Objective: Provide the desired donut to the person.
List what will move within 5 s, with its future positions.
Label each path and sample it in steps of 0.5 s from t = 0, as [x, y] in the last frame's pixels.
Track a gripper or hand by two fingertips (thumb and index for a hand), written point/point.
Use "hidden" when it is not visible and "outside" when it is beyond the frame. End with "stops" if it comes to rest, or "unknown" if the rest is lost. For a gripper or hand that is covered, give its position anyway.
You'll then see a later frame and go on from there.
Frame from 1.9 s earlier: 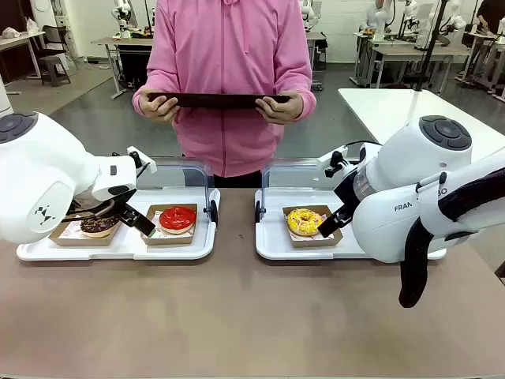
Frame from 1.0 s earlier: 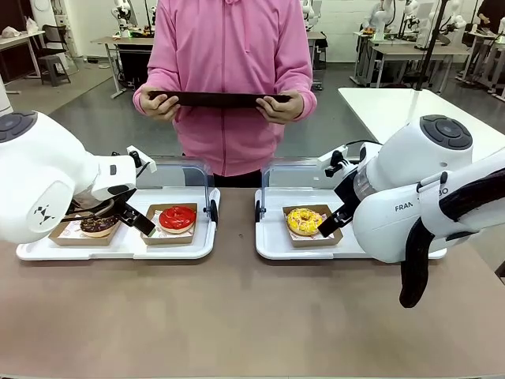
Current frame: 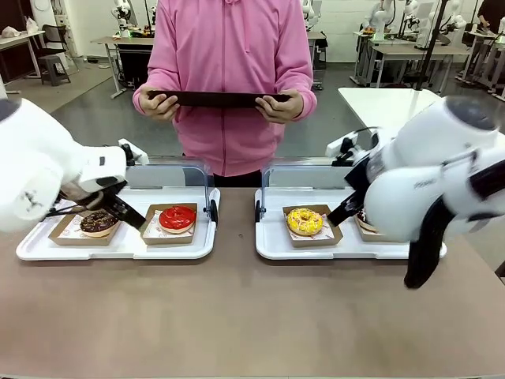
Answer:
dark serving tray: [219, 99] [219, 99] [218, 99] [218, 99] [219, 99] [223, 101] [227, 104] [231, 107] [232, 107] [227, 107] [224, 107]
hand on the left: [156, 89]/[165, 96] [156, 89]/[164, 96] [156, 89]/[164, 96] [156, 89]/[165, 96] [157, 89]/[166, 96] [162, 92]/[170, 99] [168, 95]/[174, 103] [171, 97]/[174, 105] [173, 95]/[176, 103] [167, 96]/[172, 103] [160, 96]/[166, 103]
hand on the right: [280, 92]/[264, 97] [279, 92]/[264, 97] [279, 92]/[264, 97] [279, 92]/[264, 97] [280, 92]/[264, 97] [282, 95]/[267, 100] [284, 104]/[277, 116] [283, 122]/[297, 149] [286, 126]/[304, 157] stops
robot's left gripper: [141, 227]/[117, 210] [76, 196]/[60, 180] [19, 181]/[8, 162] [5, 181]/outside [1, 181]/outside stops
robot's right gripper: [357, 203]/[332, 221] [431, 168]/[420, 191] [472, 155]/[464, 178] [469, 154]/[462, 176] [469, 151]/[462, 174] [467, 146]/[458, 169] [468, 146]/[459, 169] [468, 146]/[459, 169] [468, 146]/[459, 169] [468, 146]/[459, 169] [419, 153]/[410, 182]

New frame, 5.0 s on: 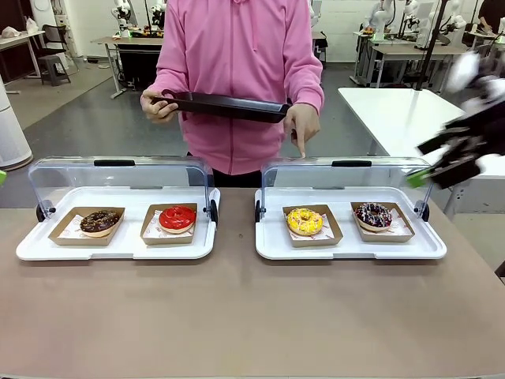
yellow donut in cardboard box: [311, 226] [311, 226] [311, 226] [311, 226] [311, 226] [312, 225] [316, 222] [336, 209] [368, 170] [376, 154] [375, 153]
hand on the right: [286, 128]/[303, 157] [285, 127]/[303, 157] [285, 126]/[303, 157] [285, 126]/[303, 158] [284, 125]/[303, 157] [283, 125]/[303, 157] [282, 125]/[303, 157] [282, 125]/[302, 157] [282, 125]/[302, 157] [278, 106]/[279, 124] [281, 104]/[278, 118]
robot's right gripper: [419, 153]/[410, 182] [342, 200]/[339, 232] [337, 213]/[338, 244] [331, 219]/[335, 249] [333, 236]/[333, 239] [333, 238]/[334, 246] [336, 238]/[337, 239] [357, 234]/[357, 235] [411, 200]/[412, 201] [417, 182]/[417, 183] [417, 183]/[417, 184]

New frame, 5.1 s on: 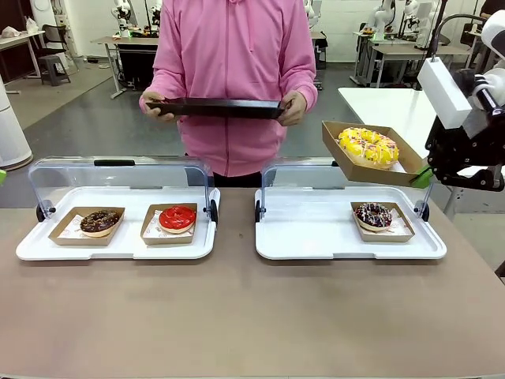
yellow donut in cardboard box: [375, 153] [375, 153] [375, 153] [376, 153] [350, 145] [306, 130] [271, 124] [267, 137] [268, 143] stops
dark serving tray: [217, 108] [225, 118] [229, 130] [233, 143] [234, 148] stops
hand on the left: [163, 99]/[159, 111] [168, 111]/[158, 118] [165, 120]/[159, 130] [160, 129]/[161, 143] [158, 133]/[164, 145] [159, 134]/[168, 140] [159, 134]/[169, 139] stops
hand on the right: [282, 104]/[279, 118] [292, 113]/[296, 123] [299, 121]/[302, 133] [306, 128]/[307, 143] [309, 132]/[308, 148] [309, 132]/[308, 148] [310, 134]/[308, 150] [310, 136]/[308, 150] [311, 136]/[308, 150] stops
robot's right gripper: [417, 183]/[417, 184] [417, 183]/[418, 184] [418, 183]/[418, 184] [419, 183]/[419, 184] [419, 183]/[419, 184] [348, 151]/[348, 151] [288, 135]/[288, 136] [289, 149]/[289, 150] [290, 144]/[291, 153] [289, 133]/[292, 154] [288, 134]/[292, 158]

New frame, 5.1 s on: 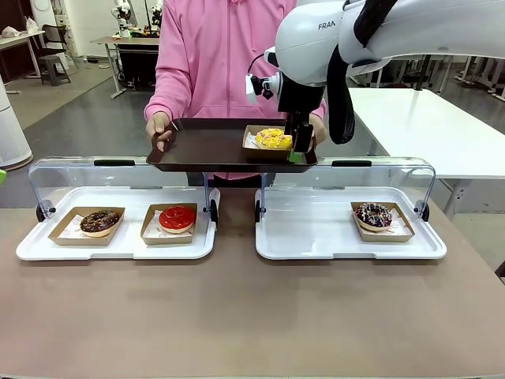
yellow donut in cardboard box: [267, 142] [265, 133] [260, 125] [260, 121] [259, 117] [258, 113] [260, 112] [263, 116] [264, 115] [270, 115] [277, 115]
dark serving tray: [232, 146] [230, 137] [226, 126] [226, 126] [225, 125] [225, 125] [226, 126] [225, 126] [226, 126] [235, 125] [244, 123]
hand on the left: [160, 131]/[169, 135] [163, 124]/[170, 128] [160, 118]/[162, 130] [160, 118]/[164, 127] [160, 119]/[167, 123] [160, 119]/[170, 120] [162, 121]/[171, 122] [163, 120]/[171, 121] [169, 124]/[168, 128] [182, 128]/[170, 141] [195, 133]/[172, 154]
hand on the right: [312, 132]/[310, 145] [307, 126]/[305, 137] [300, 120]/[289, 133] [294, 117]/[290, 131] [287, 114]/[291, 129] [281, 111]/[293, 128] [280, 114]/[293, 129] [280, 118]/[292, 130] [280, 118]/[293, 130] [287, 117]/[298, 129] [294, 115]/[303, 128]
robot's right gripper: [289, 135]/[293, 160] [288, 133]/[292, 158] [288, 133]/[292, 158] [304, 117]/[308, 141] [396, 120]/[403, 146] [430, 139]/[431, 166] [432, 138]/[431, 165] [434, 139]/[430, 165] [435, 136]/[429, 162] stops

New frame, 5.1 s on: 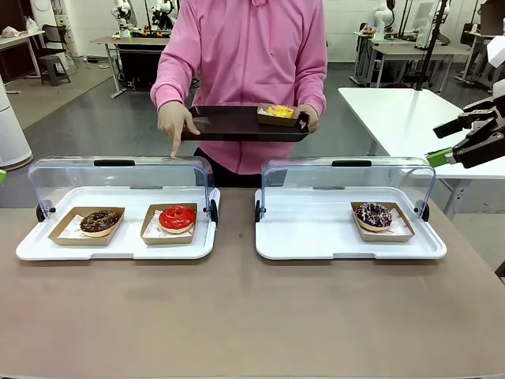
hand on the left: [197, 133]/[173, 156] [191, 128]/[172, 157] [184, 122]/[172, 157] [176, 127]/[168, 157] [172, 129]/[166, 157] [173, 129]/[166, 157] [173, 130]/[166, 157] stops
robot's left gripper: [2, 179]/outside [2, 179]/outside [2, 179]/outside [2, 179]/outside [27, 180]/[20, 155] [111, 241]/[115, 210] [136, 242]/[139, 214] [145, 236]/[148, 210] [145, 241]/[148, 216] [144, 244]/[148, 218] [146, 244]/[151, 223]

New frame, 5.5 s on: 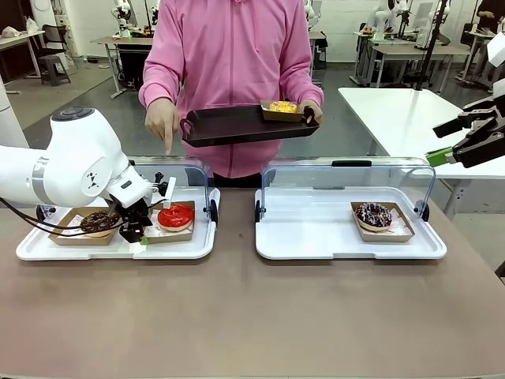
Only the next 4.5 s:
red donut in cardboard box: [170, 223] [168, 219] [166, 215] [159, 217] [144, 214] [111, 191] [97, 187] stops
hand on the left: [177, 128]/[168, 154] [176, 128]/[168, 155] [176, 129]/[168, 156] [176, 129]/[168, 157] [176, 129]/[168, 157] [176, 131]/[169, 156] [176, 130]/[171, 146] [176, 123]/[172, 132] [179, 121]/[174, 130] [181, 121]/[176, 130]
robot's left gripper: [146, 242]/[148, 228] [150, 239]/[151, 234] [149, 235]/[149, 234] [135, 249]/[135, 248] [116, 240]/[116, 240] [60, 216]/[61, 216] [52, 218]/[52, 218] stops

